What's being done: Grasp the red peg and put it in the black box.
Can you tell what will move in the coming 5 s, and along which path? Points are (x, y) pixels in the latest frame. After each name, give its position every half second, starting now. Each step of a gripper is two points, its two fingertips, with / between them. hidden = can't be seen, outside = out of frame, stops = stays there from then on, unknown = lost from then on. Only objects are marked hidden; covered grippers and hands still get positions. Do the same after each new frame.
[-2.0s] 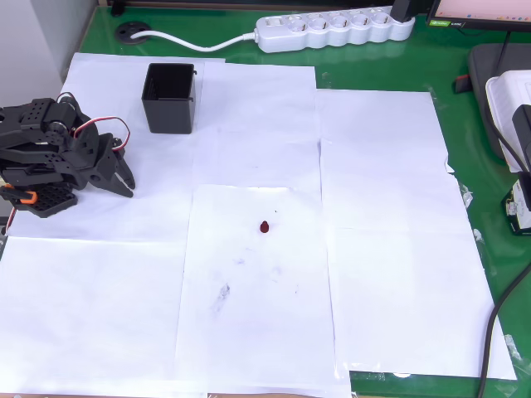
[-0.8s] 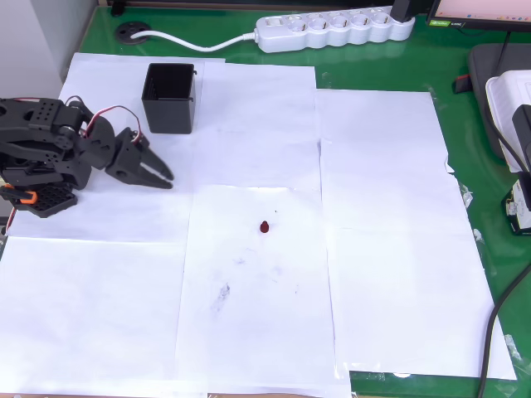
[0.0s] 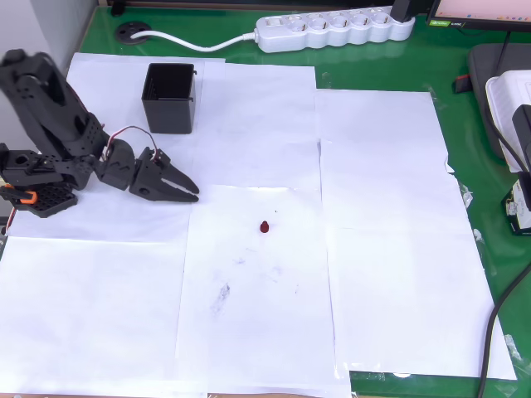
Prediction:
black robot gripper: (198, 200)/(199, 192) (201, 213)/(202, 206) (219, 220)/(222, 209) (232, 222)/(238, 195) (238, 224)/(244, 191) (242, 227)/(248, 189) (253, 237)/(258, 193) (260, 240)/(265, 196) (265, 241)/(270, 197) (265, 241)/(270, 197) (264, 242)/(269, 207)

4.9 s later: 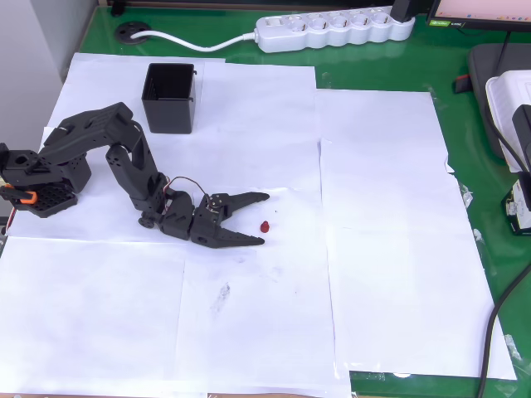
black robot gripper: (265, 241)/(270, 197) (263, 245)/(265, 235) (263, 245)/(265, 236) (263, 245)/(265, 228) (262, 245)/(266, 208) (258, 247)/(264, 197) (261, 247)/(265, 197) (269, 245)/(271, 195) (270, 244)/(273, 197) (272, 238)/(273, 191) (274, 234)/(274, 202)

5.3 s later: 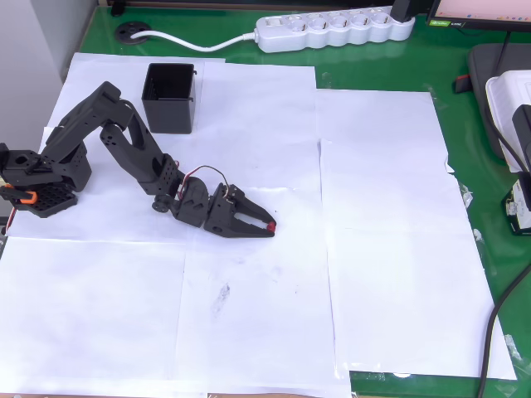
small red peg: (271, 226) (267, 225) (234, 189) (181, 129) (161, 82) hidden hidden (168, 99) hidden (168, 99) (168, 99)
black robot gripper: (275, 235)/(275, 224) (270, 233)/(272, 222) (234, 196)/(238, 186) (178, 137)/(183, 127) (157, 90)/(163, 80) (164, 86)/(166, 72) (169, 91)/(170, 77) (184, 133)/(189, 124) (187, 186)/(190, 177) (140, 201)/(142, 193) (133, 197)/(134, 188)

